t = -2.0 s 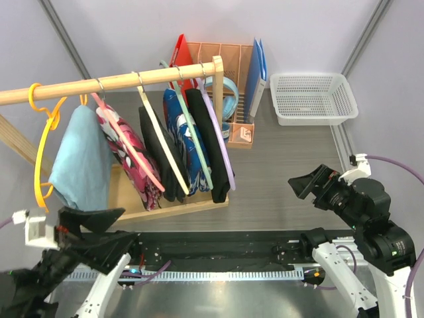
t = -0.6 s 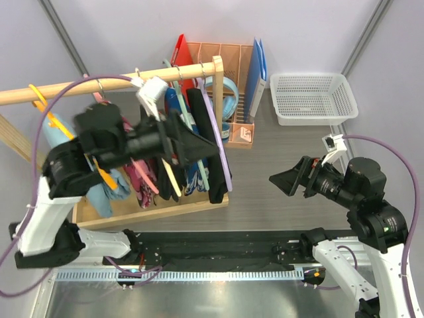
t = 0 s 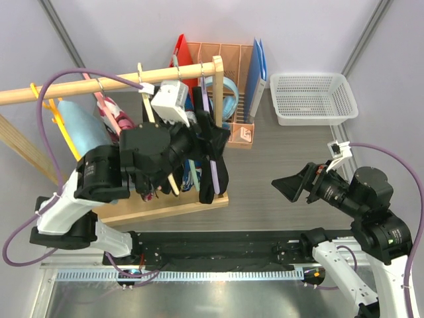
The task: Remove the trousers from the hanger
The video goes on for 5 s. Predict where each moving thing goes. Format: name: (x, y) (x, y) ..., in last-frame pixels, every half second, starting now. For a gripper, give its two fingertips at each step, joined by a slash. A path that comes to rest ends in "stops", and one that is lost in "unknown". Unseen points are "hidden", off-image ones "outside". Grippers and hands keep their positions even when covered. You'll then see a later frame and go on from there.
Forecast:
lilac hanger: (210, 134) (211, 127) (218, 129) (223, 128) (225, 125) (219, 120) (216, 123) (204, 127) (180, 139) (161, 162) (164, 182)
black trousers: (210, 147) (210, 144) (213, 143) (217, 142) (219, 141) (214, 142) (209, 142) (205, 146) (196, 159) (181, 182) (176, 205)
robot's left gripper: (204, 125)/(228, 129) (200, 109)/(218, 108) (212, 108)/(222, 107) (213, 105)/(219, 103) (216, 101)/(221, 98) (217, 101)/(218, 100) (211, 104)/(213, 103) (211, 109)/(212, 109) (181, 129)/(181, 128) (161, 166)/(161, 166) (158, 192)/(157, 192)
robot's right gripper: (273, 179)/(290, 176) (274, 181)/(290, 178) (274, 181)/(290, 179) (275, 181)/(290, 179) (276, 183)/(291, 180) (276, 183)/(291, 180) (276, 183)/(292, 180) (276, 182)/(292, 179) (278, 182)/(294, 180) (280, 183)/(298, 183) (281, 183)/(301, 185)

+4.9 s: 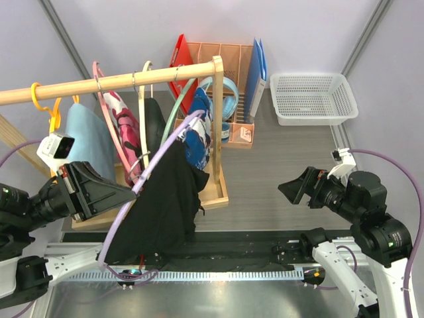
lilac hanger: (146, 182) (221, 184) (273, 154) (299, 132) (306, 120) (311, 113) (311, 111) (311, 111) (311, 111) (311, 111) (305, 113)
black trousers: (162, 207) (221, 199) (256, 163) (289, 148) (277, 136) (290, 131) (292, 130) (291, 129) (285, 129) (285, 129) (293, 135)
robot's left gripper: (140, 190)/(140, 191) (226, 176)/(226, 176) (282, 142)/(282, 142) (311, 113)/(311, 113) (317, 99)/(317, 99) (321, 88)/(321, 87) stops
robot's right gripper: (280, 184)/(300, 186) (281, 184)/(302, 186) (289, 178)/(312, 176) (296, 181)/(320, 170) (285, 183)/(307, 168) (280, 172)/(302, 158) (300, 155)/(325, 149) (291, 160)/(315, 149) (282, 162)/(304, 148) (281, 151)/(302, 138) (295, 137)/(296, 137)

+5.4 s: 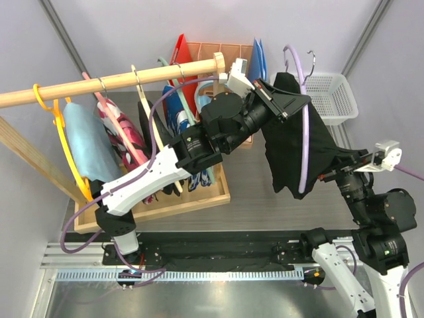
lilac hanger: (301, 115) (286, 124) (271, 135) (258, 152) (223, 160) (181, 156) (154, 140) (154, 138) (157, 133) (160, 133) (157, 137)
black trousers: (299, 139) (314, 140) (350, 133) (348, 136) (332, 131) (326, 122) (335, 110) (330, 97) (310, 94) (299, 94) (295, 94)
robot's left gripper: (306, 96)/(306, 96) (294, 107)/(295, 107) (283, 123)/(284, 123) (270, 144)/(271, 144) (227, 182)/(227, 182) (141, 198)/(140, 198) (148, 185)/(148, 185) (148, 181)/(148, 182) (155, 172)/(155, 172) stops
robot's right gripper: (313, 136)/(314, 136) (344, 122)/(345, 122) (380, 98)/(381, 98) (383, 97)/(384, 97) (353, 97)/(354, 97) (352, 85)/(352, 85) (360, 76)/(361, 76) (348, 54)/(348, 54) (303, 66)/(303, 66) (275, 80)/(276, 80) (276, 83)/(289, 87)

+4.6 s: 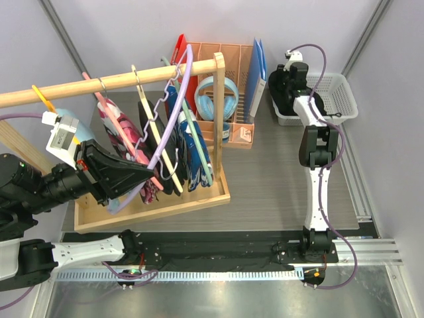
lilac hanger: (159, 133) (156, 138) (174, 138) (197, 125) (255, 107) (280, 94) (282, 87) (283, 90) (283, 91) (299, 101) (341, 112)
robot's left gripper: (157, 169)/(157, 169) (154, 173)/(154, 173) (171, 169)/(171, 169) (183, 155)/(183, 155) (265, 111)/(265, 111) (294, 85)/(295, 85) (297, 77)/(297, 77) (298, 77)/(298, 77) (298, 80)/(298, 80) (297, 86)/(311, 78) (287, 106)/(302, 96)
robot's right gripper: (272, 79)/(279, 79) (283, 80)/(298, 88) (263, 125)/(284, 130) (264, 176)/(282, 177) (273, 178)/(289, 175) (279, 156)/(296, 148) (292, 148)/(309, 140) (272, 142)/(287, 135) (272, 133)/(275, 133) (285, 138)/(288, 138) (324, 147)/(327, 147)

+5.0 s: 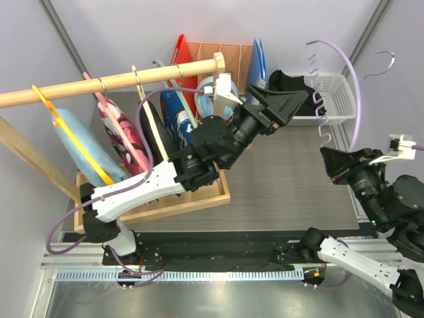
lilac hanger: (341, 111) (355, 136) (304, 158) (273, 180) (274, 168) (270, 161) (256, 148) (256, 146) (256, 147) (253, 141) (243, 142)
robot's left gripper: (289, 103)/(304, 93) (253, 158)/(249, 158) (209, 215)/(177, 234) (174, 210)/(138, 234) (183, 207)/(156, 229) (183, 199)/(164, 220) (204, 156)/(210, 164) (257, 152)/(276, 150) (274, 141)/(288, 136) (288, 137)/(288, 137) (274, 151)/(274, 151)
robot's right gripper: (322, 146)/(324, 146) (341, 170)/(344, 170) (309, 206)/(310, 205) (304, 217)/(305, 215) (298, 203)/(300, 202) (291, 194)/(293, 193) (276, 178)/(277, 177) (275, 176)/(277, 175) (276, 178)/(277, 177) (277, 180)/(281, 175) (284, 189)/(298, 174)

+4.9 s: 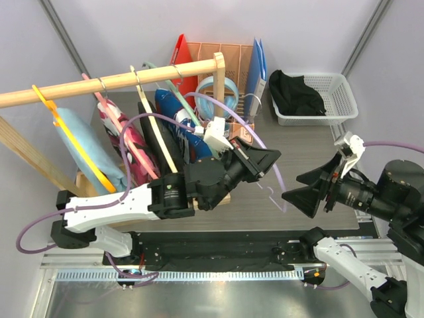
lilac hanger: (244, 141) (227, 147) (219, 130) (222, 122) (207, 127) (210, 126) (204, 125) (202, 124) (205, 124) (211, 122) (215, 121)
robot's left gripper: (277, 150)/(277, 150) (251, 152)/(251, 152) (231, 121)/(231, 121) (230, 105)/(230, 105) (214, 110)/(213, 110) (217, 113)/(217, 104) (208, 123)/(208, 108) (181, 113)/(190, 104) (165, 119)/(183, 127) (117, 149)/(128, 169) (102, 151)/(105, 171)
robot's right gripper: (282, 190)/(295, 175) (290, 152)/(314, 150) (269, 128)/(294, 128) (263, 134)/(287, 135) (266, 137)/(288, 139) (267, 139)/(289, 141) (270, 142)/(292, 145) (271, 145)/(294, 148) (270, 157)/(293, 160) (268, 168)/(289, 171) (265, 169)/(283, 172)

